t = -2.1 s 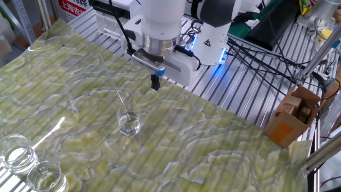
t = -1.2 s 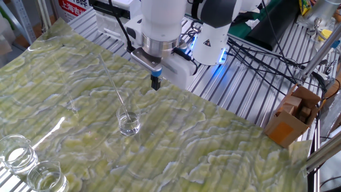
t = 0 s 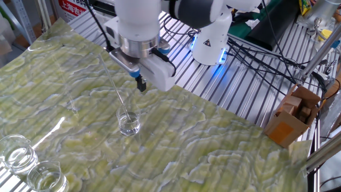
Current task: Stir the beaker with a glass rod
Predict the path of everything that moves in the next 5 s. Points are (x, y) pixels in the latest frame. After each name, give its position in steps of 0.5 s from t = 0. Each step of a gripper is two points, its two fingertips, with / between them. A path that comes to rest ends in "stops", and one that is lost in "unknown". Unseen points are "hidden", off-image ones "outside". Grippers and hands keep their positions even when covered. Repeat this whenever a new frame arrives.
gripper: (140, 89)/(140, 89) (137, 90)/(137, 90) (136, 93)/(136, 93) (137, 92)/(137, 92) (136, 92)/(136, 92) (135, 91)/(135, 91) (129, 88)/(129, 88) (121, 84)/(121, 84) (113, 80)/(113, 80) (108, 79)/(108, 79) (104, 77)/(104, 77)

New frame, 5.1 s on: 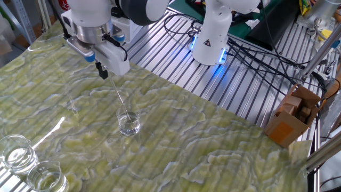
gripper: (104, 77)/(104, 77) (103, 74)/(103, 74) (104, 72)/(104, 72) (104, 72)/(104, 72) (104, 72)/(104, 72) (104, 72)/(104, 72) (104, 72)/(104, 72) (100, 68)/(108, 75) (95, 64)/(113, 78) (99, 60)/(116, 74) (100, 58)/(117, 71)

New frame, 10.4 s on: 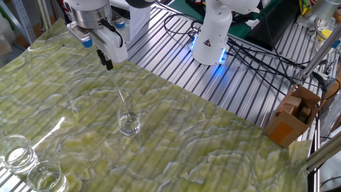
clear glass rod: (119, 91) (119, 90) (123, 90) (123, 89) (123, 89) (124, 88) (126, 88) (129, 88) (131, 89) (132, 89) (131, 92)
gripper: (100, 60)/(116, 74) (106, 66)/(109, 68) (114, 64)/(116, 66) (118, 63)/(119, 65) (119, 62)/(120, 64) (121, 61)/(123, 63) (126, 59)/(127, 61) (132, 60)/(133, 62) (135, 62)/(136, 64) (138, 66)/(139, 68) (137, 69)/(137, 71)

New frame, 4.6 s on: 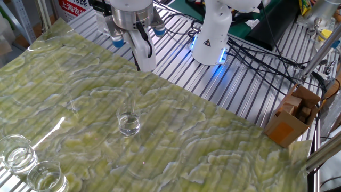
clear glass rod: (133, 90) (131, 92) (128, 95) (129, 94) (134, 92) (137, 92) (136, 93) (129, 97) stops
gripper: (139, 66)/(139, 68) (137, 69)/(137, 71) (130, 75)/(131, 77) (131, 74)/(131, 77) (139, 67)/(140, 69) (140, 72)/(140, 74) (134, 75)/(134, 77) (122, 80)/(123, 82) (125, 76)/(125, 78) (129, 75)/(130, 77) (128, 77)/(129, 79)

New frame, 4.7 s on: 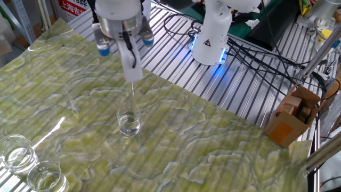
clear glass rod: (133, 94) (129, 97) (128, 100) (125, 97) (126, 95) (128, 94) (129, 93) (128, 94) (128, 96) (128, 97) (123, 97)
gripper: (129, 75)/(130, 77) (123, 82)/(124, 84) (116, 82)/(117, 84) (117, 76)/(118, 78) (122, 73)/(123, 75) (124, 71)/(125, 73) (125, 70)/(126, 72) (125, 70)/(126, 72) (125, 70)/(126, 72) (121, 63)/(133, 84) (117, 65)/(130, 85)

